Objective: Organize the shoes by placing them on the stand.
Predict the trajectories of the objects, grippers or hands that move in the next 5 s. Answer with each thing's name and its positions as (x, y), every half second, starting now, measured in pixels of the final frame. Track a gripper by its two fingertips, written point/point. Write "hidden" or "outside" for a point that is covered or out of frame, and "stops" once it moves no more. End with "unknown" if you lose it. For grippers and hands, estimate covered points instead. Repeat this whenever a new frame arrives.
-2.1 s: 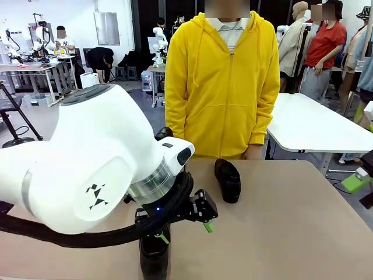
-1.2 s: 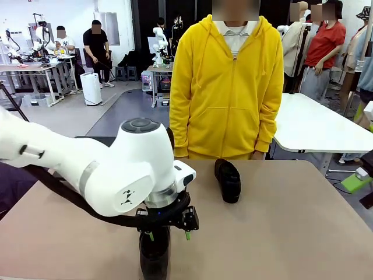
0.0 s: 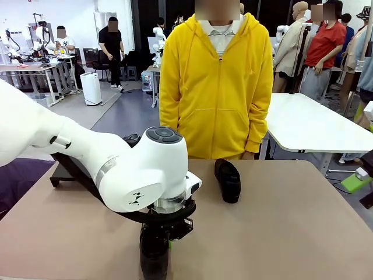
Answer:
black leather shoe: (155, 246) (152, 231) (68, 189) (41, 181) (26, 171) (52, 154) (64, 144) (58, 147) (65, 153) (68, 156) (70, 159)
robot's left gripper: (170, 243)/(167, 243) (164, 227)/(163, 227) (75, 185)/(73, 185) (18, 170)/(16, 170) (28, 173)/(26, 173) (46, 156)/(45, 155) (73, 143)/(72, 143) (64, 146)/(63, 146) (70, 151)/(69, 150) (74, 150)/(68, 149) (79, 146)/(62, 141)

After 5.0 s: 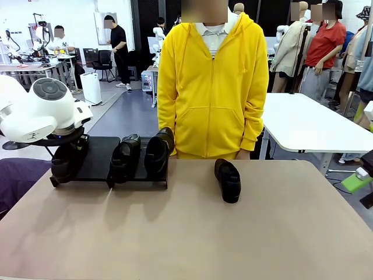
robot's left gripper: (79, 146)/(62, 141) (82, 144)/(56, 138) (40, 142)/(18, 142) (31, 163)/(19, 172) (32, 173)/(20, 181) stops
robot's right gripper: (362, 206)/(344, 188) (362, 206)/(344, 188) (362, 206)/(344, 188) (362, 206)/(344, 188) (362, 206)/(344, 188) (362, 206)/(344, 188) (361, 205)/(342, 187) (278, 172)/(251, 168) (235, 165)/(211, 161) (239, 164)/(214, 161) (234, 177)/(212, 176)

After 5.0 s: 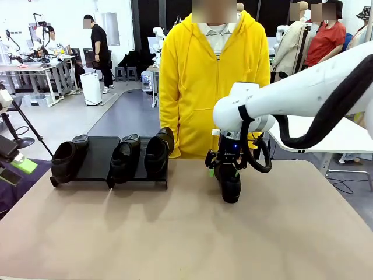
black leather shoe: (228, 180) (228, 180) (228, 180) (228, 180) (234, 170) (252, 178) (258, 188) (234, 197) (204, 217) (189, 227) (185, 230)
robot's right gripper: (234, 177)/(212, 176) (230, 176)/(209, 176) (227, 179)/(211, 179) (221, 180)/(217, 180) (228, 170)/(227, 170) (248, 166)/(246, 166) (250, 186)/(249, 186) (231, 190)/(229, 190) (191, 218)/(190, 218) (176, 228)/(175, 229) (174, 230)/(172, 230)

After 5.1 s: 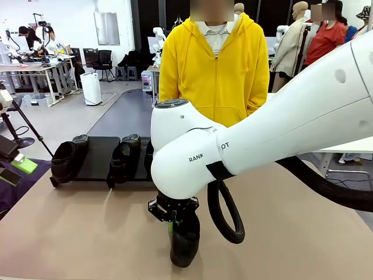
black leather shoe: (185, 230) (180, 237) stops
robot's left gripper: (32, 170)/(19, 179) (32, 170)/(19, 179) (32, 170)/(19, 179) (32, 170)/(19, 179) (32, 170)/(20, 179) (32, 170)/(20, 179) (47, 171)/(32, 182) (163, 194)/(131, 204) (182, 194)/(151, 204) (180, 213)/(147, 216) (180, 230)/(148, 229)
robot's right gripper: (175, 229)/(171, 230) (182, 217)/(161, 217) (252, 200)/(220, 190) (344, 200)/(318, 172) (347, 201)/(320, 173) stops

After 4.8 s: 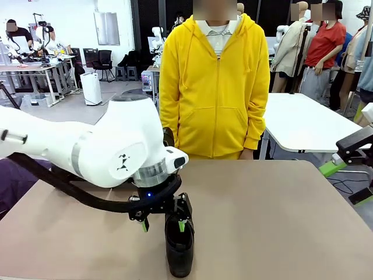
black leather shoe: (180, 237) (180, 237) (180, 237) (180, 237) (181, 237) (185, 216) (167, 185) (156, 178) (139, 171) (102, 157) (77, 152)
robot's left gripper: (181, 227)/(149, 226) (181, 234)/(149, 233) (178, 240)/(150, 238) (172, 240)/(159, 240) (168, 240)/(167, 240) (172, 225)/(171, 225) (154, 176)/(153, 176) (131, 181)/(130, 181) (135, 180)/(134, 179) (72, 157)/(70, 157) (69, 158)/(68, 158)

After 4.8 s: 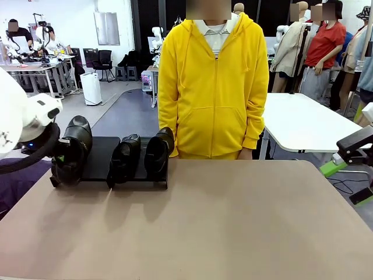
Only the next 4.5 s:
black leather shoe: (73, 150) (82, 152) (86, 147) (93, 145) (95, 149) (96, 152) stops
robot's left gripper: (62, 157)/(61, 157) (66, 159)/(65, 160) (74, 153)/(73, 153) (83, 152)/(82, 152) (84, 152)/(83, 152) (90, 152)/(80, 153) (96, 146)/(74, 148) (90, 126)/(66, 126) (41, 139)/(17, 144) (24, 166)/outside

